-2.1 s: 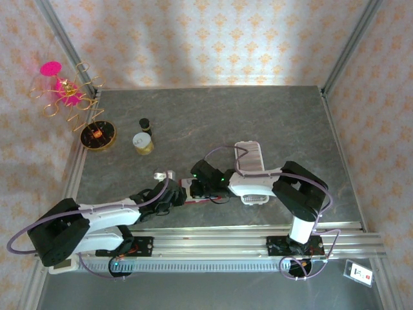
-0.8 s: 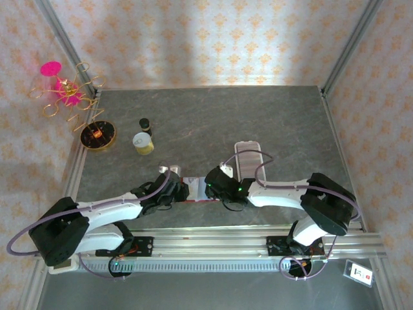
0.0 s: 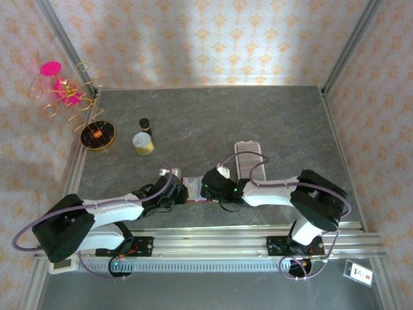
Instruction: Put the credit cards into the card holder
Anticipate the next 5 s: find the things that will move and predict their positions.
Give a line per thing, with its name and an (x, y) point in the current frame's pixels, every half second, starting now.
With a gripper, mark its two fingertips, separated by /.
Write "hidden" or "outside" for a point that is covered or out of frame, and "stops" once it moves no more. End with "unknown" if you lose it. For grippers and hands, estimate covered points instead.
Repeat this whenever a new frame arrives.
robot's left gripper: (185, 191)/(187, 191) (185, 192)/(186, 192) (185, 193)/(186, 193) (185, 193)/(186, 193) (183, 190)/(184, 189) (170, 184)/(171, 183) (165, 187)/(166, 186) (162, 187)/(164, 186) (170, 191)/(176, 189) (173, 192)/(179, 190) (178, 192)/(181, 191)
robot's right gripper: (205, 190)/(213, 192) (200, 190)/(208, 192) (194, 189)/(202, 191) (189, 187)/(196, 189) (188, 185)/(194, 188) (186, 186)/(193, 189) (179, 185)/(185, 188) (172, 182)/(178, 184) (199, 186)/(210, 188) (201, 188)/(213, 191) (194, 187)/(206, 189)

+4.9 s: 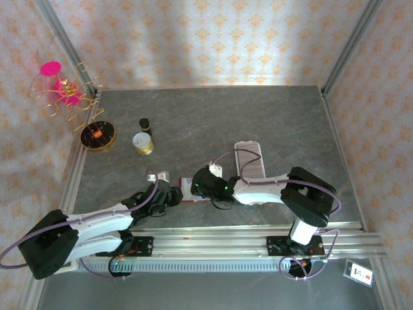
robot's left gripper: (177, 192)/(181, 191) (180, 194)/(181, 194) (179, 196)/(180, 196) (176, 195)/(177, 195) (166, 187)/(168, 186) (167, 178)/(170, 177) (170, 175)/(174, 173) (172, 169)/(178, 168) (175, 173)/(181, 171) (176, 177)/(182, 175) (175, 181)/(181, 178)
robot's right gripper: (196, 187)/(208, 189) (189, 187)/(198, 189) (183, 185)/(190, 187) (178, 183)/(184, 186) (168, 178)/(175, 181) (189, 148)/(197, 148) (209, 163)/(219, 151) (231, 180)/(234, 166) (248, 188)/(248, 175) (255, 190)/(254, 177) (254, 193)/(252, 181)

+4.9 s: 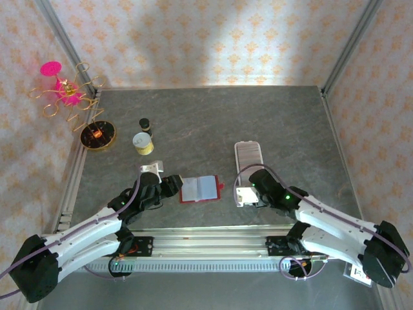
pale credit card: hidden hidden hidden hidden hidden hidden hidden hidden hidden (216, 180) (208, 185)
robot's left gripper: (175, 180)/(181, 178) (174, 182)/(181, 179) (174, 182)/(180, 180) (175, 184)/(181, 181) (175, 185)/(181, 182) (175, 186)/(181, 183) (174, 187)/(183, 184) (173, 185)/(185, 183) (178, 188)/(189, 186) stops
robot's right gripper: (254, 192)/(253, 180) (252, 190)/(251, 185) (252, 187)/(251, 186) (252, 187)/(252, 187) (253, 186)/(253, 186) (254, 185)/(254, 185) (250, 182)/(250, 182) (237, 158)/(237, 158) (229, 170)/(229, 170) (219, 179)/(219, 179) (211, 184)/(211, 184)

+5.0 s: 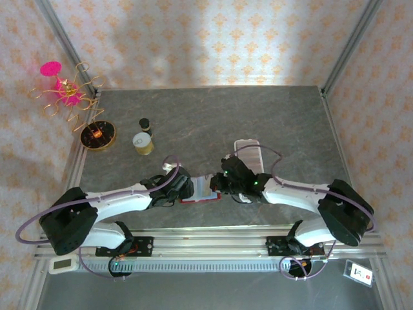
pale credit card: (208, 185) (206, 186) (204, 185) (203, 184) (202, 184) (201, 183) (202, 187) (202, 189) (199, 190) (196, 190) (195, 190)
robot's right gripper: (211, 184)/(211, 184) (209, 184)/(209, 184) (208, 184)/(208, 184) (206, 182)/(206, 182) (205, 183)/(205, 183) (205, 182)/(205, 182) (205, 186)/(205, 186) (204, 190)/(204, 190) (203, 189)/(203, 189) (200, 188)/(200, 188) (199, 188)/(202, 189)

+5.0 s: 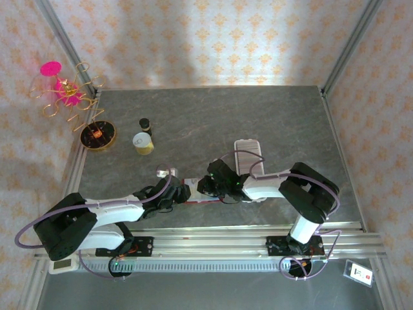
robot's left gripper: (183, 191)/(189, 190) (183, 192)/(189, 190) (182, 192)/(188, 191) (182, 191)/(188, 189) (183, 191)/(188, 190) (184, 192)/(189, 191) (183, 191)/(187, 190) (181, 191)/(183, 190) (178, 187)/(180, 186) (171, 186)/(172, 185) (166, 187)/(168, 187)
robot's right gripper: (199, 188)/(202, 188) (198, 188)/(199, 188) (199, 184)/(202, 185) (206, 184)/(213, 185) (208, 186)/(216, 187) (207, 188)/(215, 189) (199, 188)/(207, 190) (193, 189)/(201, 191) (188, 188)/(195, 191) (183, 186)/(189, 189) (175, 184)/(181, 186)

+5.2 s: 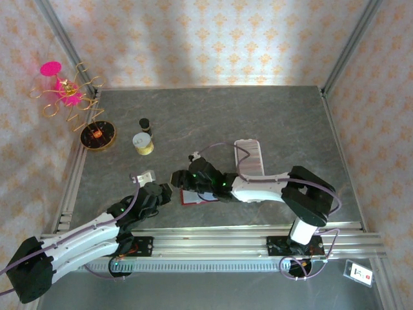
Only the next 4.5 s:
robot's left gripper: (166, 188)/(168, 186) (170, 189)/(178, 187) (175, 189)/(184, 187) (178, 189)/(186, 187) stops
robot's right gripper: (172, 179)/(180, 180) (189, 162)/(198, 154) (239, 189)/(244, 164) (260, 190)/(259, 168) (257, 189)/(256, 171) (251, 188)/(250, 171) (252, 189)/(250, 177) (252, 188)/(251, 181) (253, 186)/(253, 184) (253, 183)/(253, 183)

